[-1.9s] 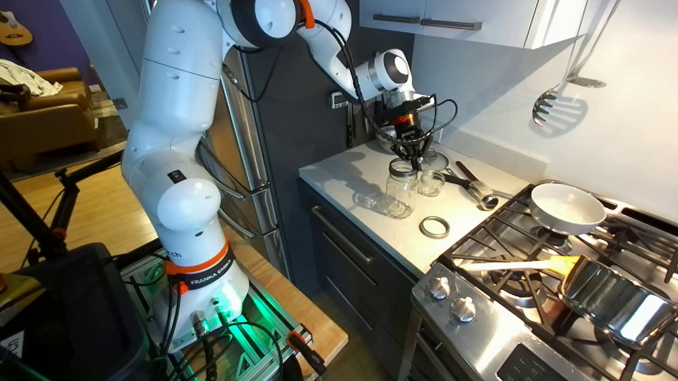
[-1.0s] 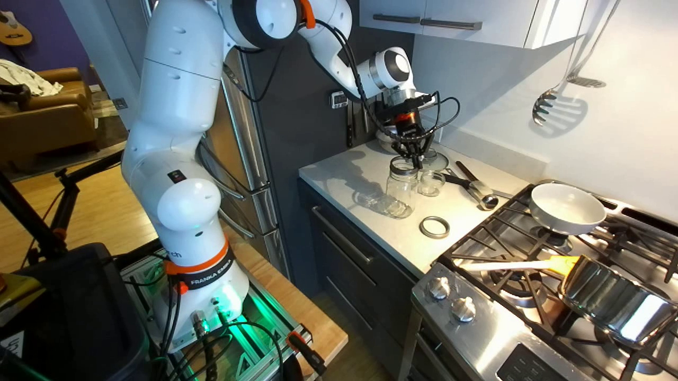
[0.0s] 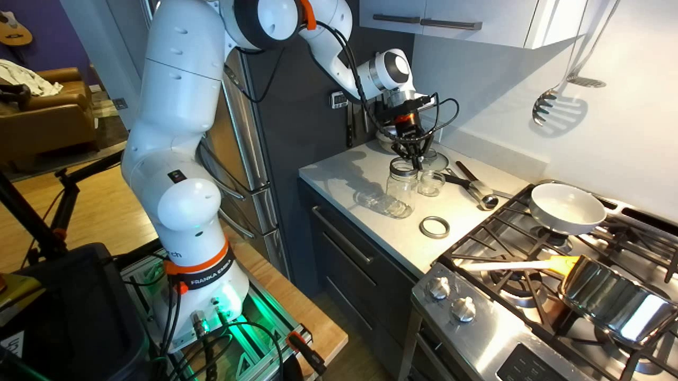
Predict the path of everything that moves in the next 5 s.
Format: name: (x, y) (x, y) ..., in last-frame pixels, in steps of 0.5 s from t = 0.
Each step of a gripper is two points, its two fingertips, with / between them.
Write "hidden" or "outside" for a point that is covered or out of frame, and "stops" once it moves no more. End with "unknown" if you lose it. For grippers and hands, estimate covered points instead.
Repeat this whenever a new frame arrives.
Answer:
gripper: (422, 170)/(419, 171) (422, 170)/(419, 171) (423, 171)/(420, 171) (425, 171)/(418, 172) (433, 166)/(410, 172) (439, 161)/(412, 168) (448, 161)/(421, 169) (451, 161)/(423, 168) (447, 162)/(420, 169) (442, 161)/(415, 168) (438, 163)/(411, 169)

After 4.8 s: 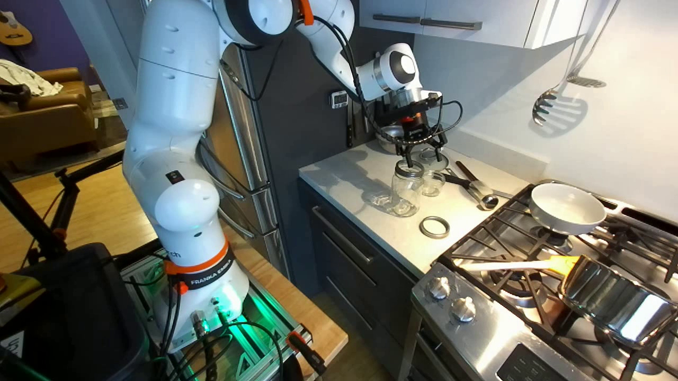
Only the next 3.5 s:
gripper: (441, 161)/(414, 168) (436, 165)/(409, 170) (435, 164)/(408, 169) (434, 164)/(407, 169) (432, 167)/(405, 171) (434, 162)/(407, 167) (437, 153)/(410, 159) (430, 140)/(403, 143)

